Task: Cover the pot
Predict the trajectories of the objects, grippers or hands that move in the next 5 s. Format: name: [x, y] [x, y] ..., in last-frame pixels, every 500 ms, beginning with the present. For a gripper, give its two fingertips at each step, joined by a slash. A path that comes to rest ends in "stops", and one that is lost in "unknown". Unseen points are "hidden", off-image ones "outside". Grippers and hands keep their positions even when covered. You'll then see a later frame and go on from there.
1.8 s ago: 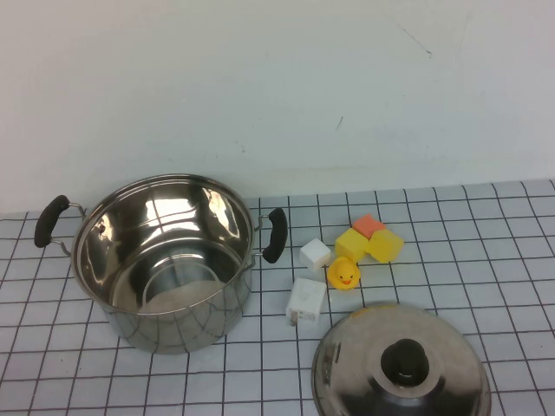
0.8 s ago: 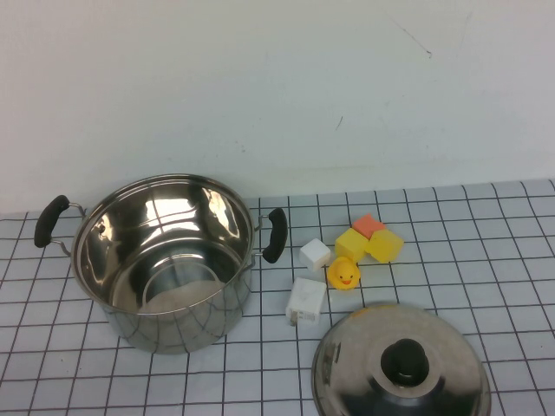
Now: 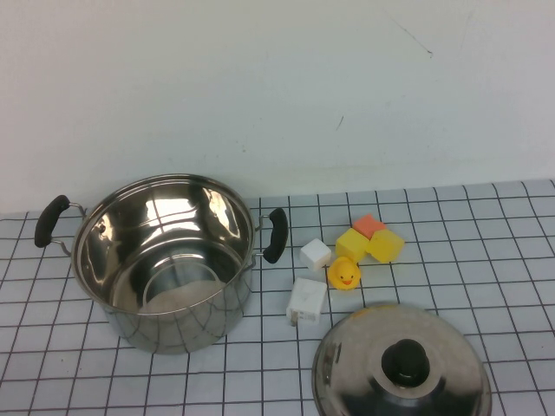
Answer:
steel pot lid with black knob: [401, 374] [401, 374] [401, 374] [401, 374] [401, 374] [408, 377] [389, 324] [334, 261] [280, 199] [204, 200] [171, 217]
robot's right gripper: outside outside [470, 288]/[522, 261] [397, 347]/[436, 321] [383, 360]/[420, 337] [395, 363]/[418, 350] [400, 281]/[426, 267] [377, 176]/[406, 146] [266, 146]/[289, 123] [161, 154]/[181, 135] [136, 183]/[154, 164]

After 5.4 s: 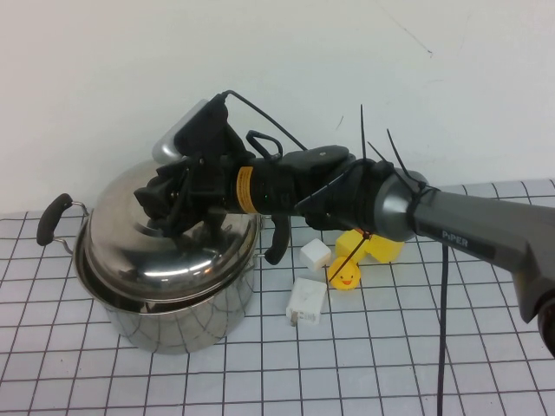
steel pot lid with black knob: [171, 230] [169, 240] [166, 232] [164, 229] [163, 240] [162, 241] [163, 244] stops
robot's right gripper: [144, 194]/[162, 175] [142, 203]/[159, 184] [142, 206]/[160, 188] [134, 193]/[151, 175] [134, 211]/[150, 192] [135, 212]/[151, 193] [137, 215]/[153, 196] [135, 216]/[154, 194] [182, 97]/[191, 84] outside outside

